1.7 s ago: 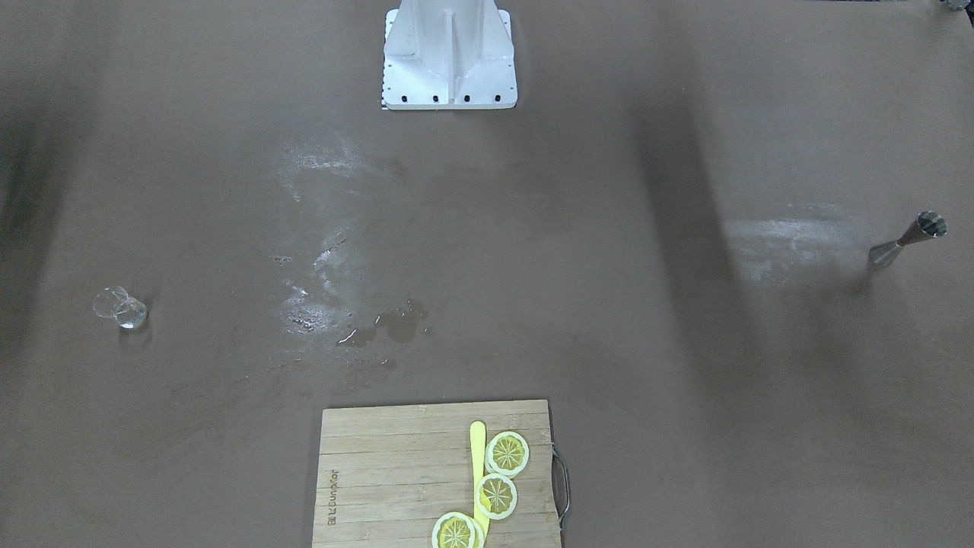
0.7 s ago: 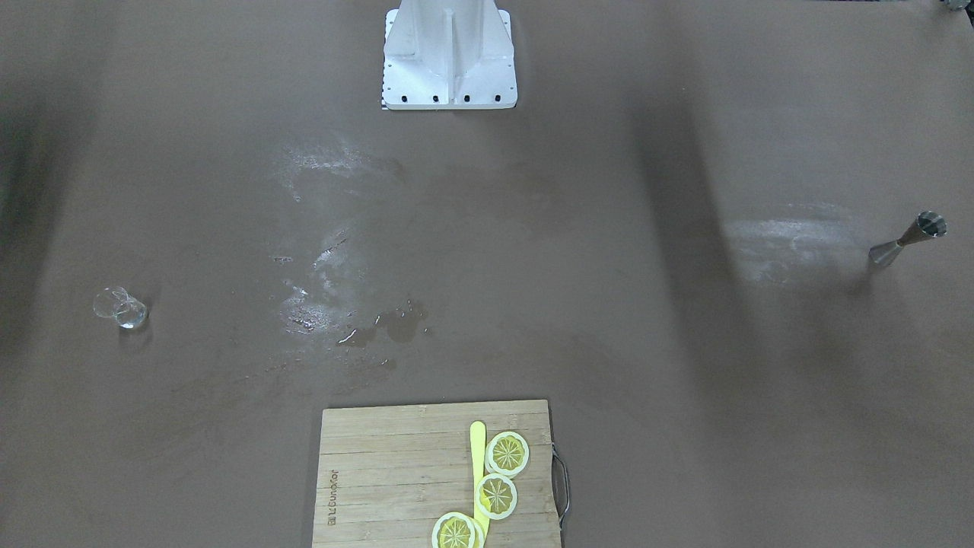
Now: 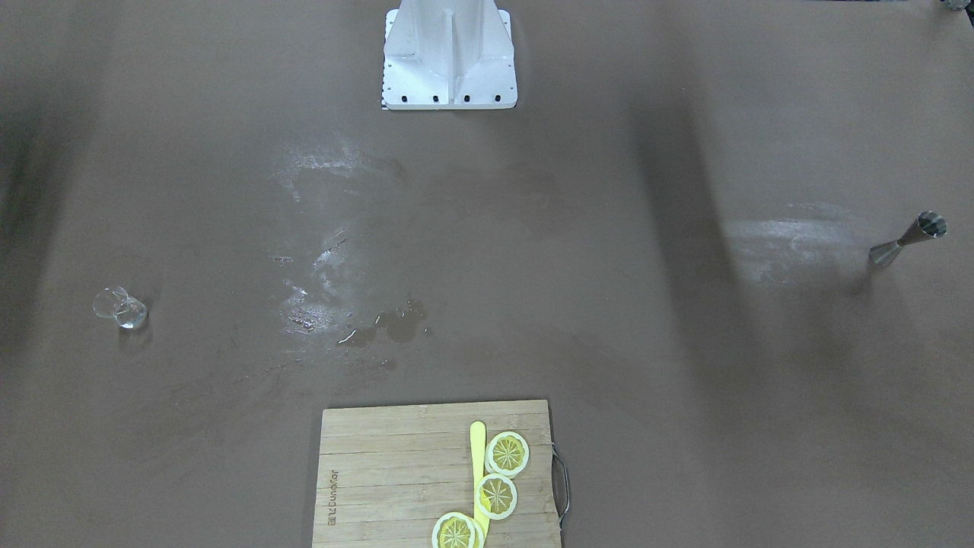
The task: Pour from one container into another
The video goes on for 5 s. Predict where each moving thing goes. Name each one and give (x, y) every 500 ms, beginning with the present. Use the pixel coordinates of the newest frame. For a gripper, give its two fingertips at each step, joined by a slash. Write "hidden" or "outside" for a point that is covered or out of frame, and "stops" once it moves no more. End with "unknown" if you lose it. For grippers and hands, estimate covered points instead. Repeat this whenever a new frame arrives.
robot's right gripper: outside outside outside outside outside outside outside outside outside outside (38, 241)/outside

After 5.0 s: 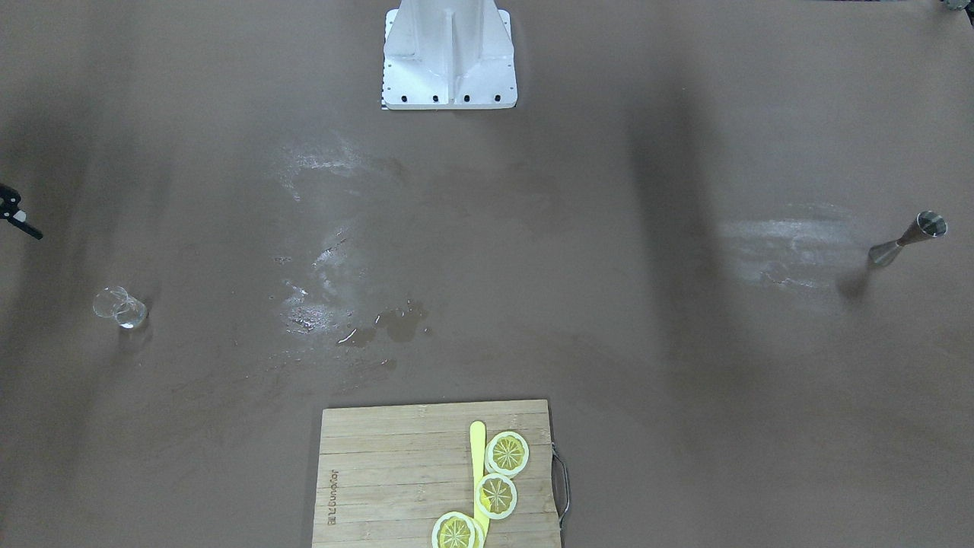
small clear glass cup: (120, 307) (120, 307) (120, 307) (120, 307) (120, 307) (120, 307) (120, 307) (119, 309) (116, 310) (113, 313) (100, 320)
robot's left gripper: outside outside outside outside/(949, 116) outside/(955, 119) outside/(953, 135) outside/(942, 153) outside/(939, 163) outside/(943, 165) (964, 175)/(915, 174) (939, 183)/(889, 181)
robot's right gripper: (37, 241)/outside (72, 227)/(33, 279) (63, 250)/(29, 300) (78, 276)/(46, 328) (102, 283)/(74, 335) (120, 283)/(95, 335) (131, 286)/(106, 337) (138, 293)/(116, 339) (141, 298)/(124, 335) (134, 305)/(119, 334) (127, 309)/(113, 336)

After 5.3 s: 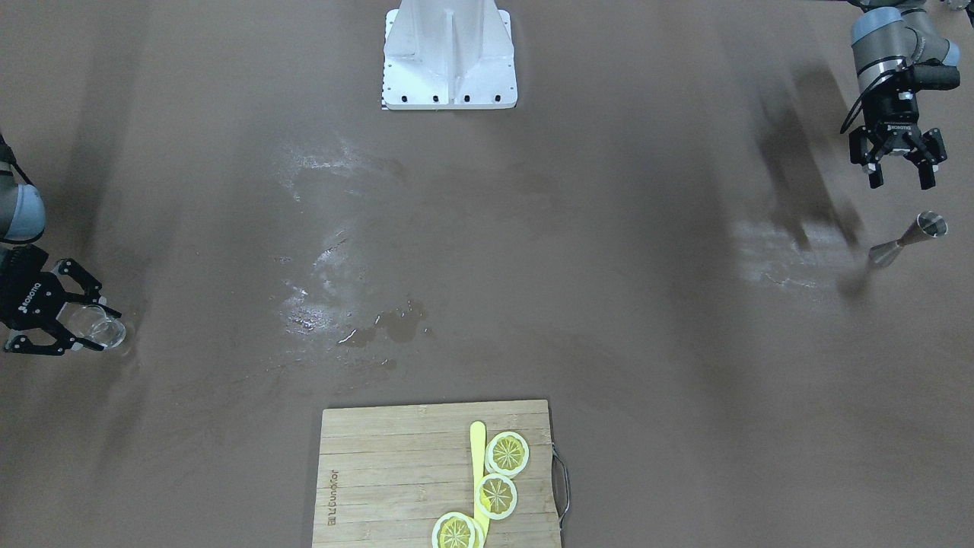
small clear glass cup: (93, 324) (118, 324) (143, 323) (168, 323) (194, 293) (220, 263) (224, 253) (217, 251) (209, 250) (199, 250) (189, 250)
steel double-cone jigger: (907, 241) (907, 241) (907, 241) (907, 241) (907, 241) (907, 241) (906, 241) (904, 241) (888, 239) (824, 235) (760, 230)
robot's left gripper: (929, 186)/(880, 185) (921, 198)/(878, 200) (927, 207)/(886, 213) (921, 213)/(881, 222) (926, 219)/(888, 230) (926, 227)/(890, 240) (929, 238)/(897, 252) (929, 245)/(903, 258) (910, 254)/(902, 258) (879, 245)/(868, 248) (772, 254)/(758, 257)
robot's right gripper: (120, 316)/(105, 344) (131, 338)/(115, 369) (173, 330)/(161, 363) (198, 305)/(189, 340) (212, 288)/(204, 322) (233, 258)/(229, 288) (245, 242)/(246, 270) (232, 243)/(232, 272) (227, 245)/(227, 274) (216, 243)/(215, 273) (205, 243)/(203, 274)

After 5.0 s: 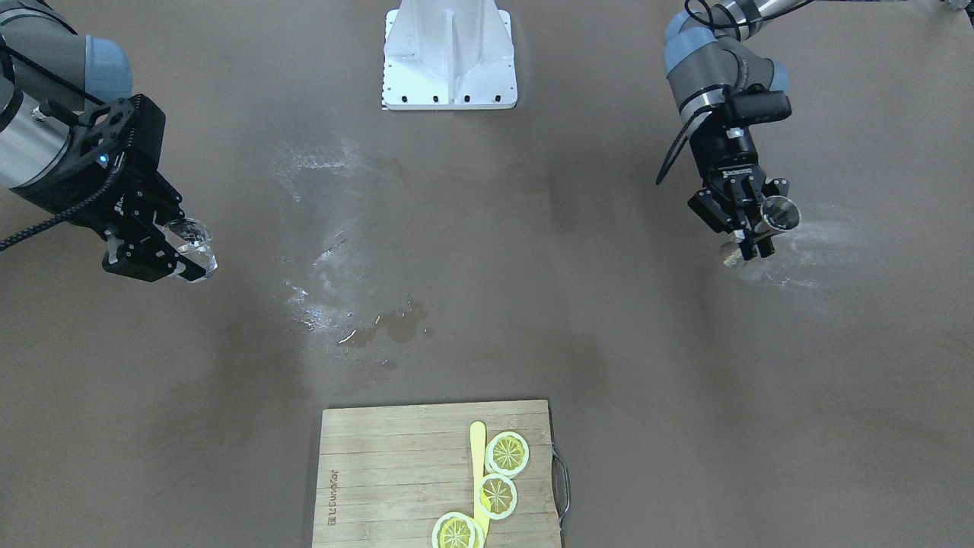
small clear glass cup: (189, 250) (191, 244) (197, 239) (209, 233) (227, 257) (244, 283) (278, 304) (331, 321) (351, 331) stops
steel double-cone jigger: (761, 230) (696, 244) (607, 266) (472, 301) (447, 309) (426, 316) (416, 320) stops
robot's left gripper: (773, 254)/(759, 257) (682, 273)/(668, 274) (577, 310)/(562, 308) (479, 333)/(464, 329) (430, 347)/(415, 342) stops
robot's right gripper: (205, 243)/(203, 274) (208, 237)/(207, 267) (216, 227)/(215, 258) (227, 228)/(227, 261) (231, 224)/(236, 258) (246, 242)/(252, 277) (276, 303)/(282, 344) (326, 317)/(336, 357) (346, 323)/(359, 363) (354, 320)/(367, 359) (353, 313)/(368, 352)

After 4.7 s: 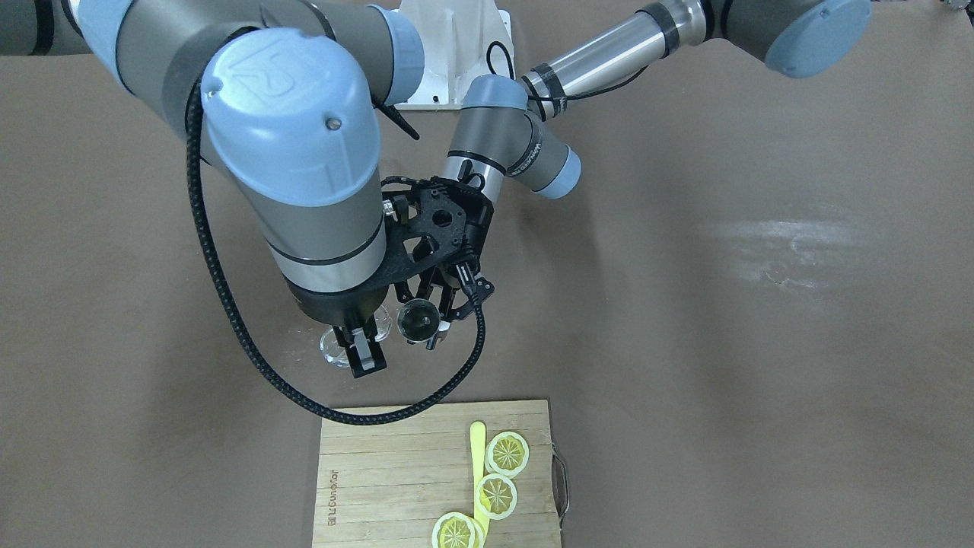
small clear glass cup: (355, 335) (360, 331) (365, 327) (368, 327) (371, 326) (374, 326) (370, 326) (367, 326) (370, 325) (381, 324) (382, 326)
robot's right gripper: (352, 318)/(366, 358) (358, 308)/(373, 346) (360, 305)/(377, 344) (365, 305)/(383, 343) (363, 305)/(383, 341) (366, 309)/(387, 346) (362, 312)/(384, 349) (352, 310)/(375, 347) (356, 310)/(379, 347) (362, 309)/(386, 346) (366, 312)/(390, 348)

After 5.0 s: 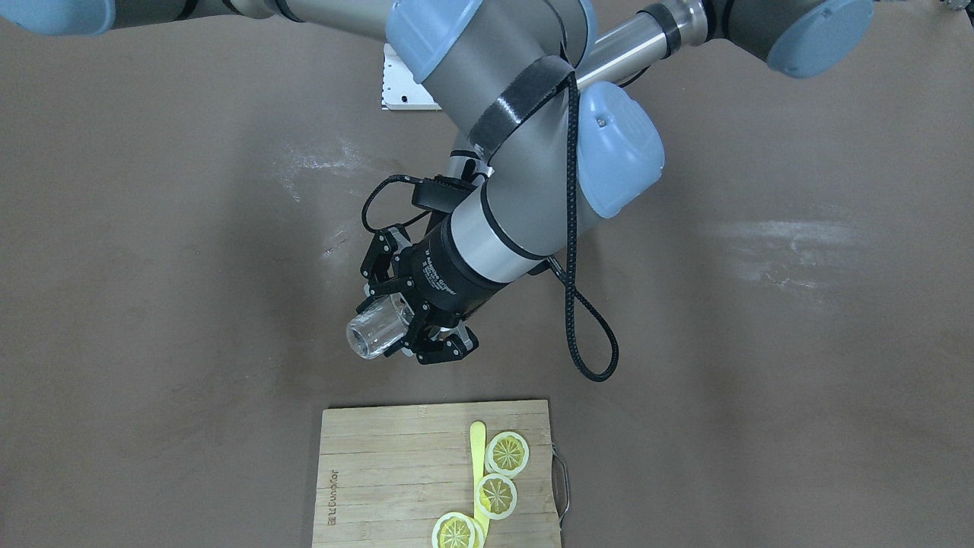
small clear glass cup: (382, 326) (369, 336) (356, 347) (308, 343) (223, 327) (186, 316) (157, 305) (161, 293) (186, 279) (205, 278) (218, 278)
steel double-cone jigger: hidden hidden (437, 318) (461, 328) (510, 348) (640, 333) (786, 311) (847, 281) (856, 245) (841, 237) (825, 232)
robot's left gripper: (432, 350)/(417, 346) (434, 351)/(419, 346) (443, 349)/(428, 344) (450, 355)/(434, 350) (501, 377)/(485, 373) (663, 384)/(647, 381) (808, 346)/(792, 344) (876, 302)/(863, 302) (864, 265)/(853, 266) (853, 253)/(844, 255) (829, 248)/(819, 249)
robot's right gripper: (366, 312)/(390, 348) (360, 323)/(382, 361) (355, 329)/(375, 369) (308, 327)/(319, 371) (241, 321)/(240, 362) (200, 302)/(191, 337) (180, 287)/(168, 320) (166, 294)/(152, 325) (198, 276)/(188, 304) (235, 270)/(227, 297) (237, 269)/(229, 296)

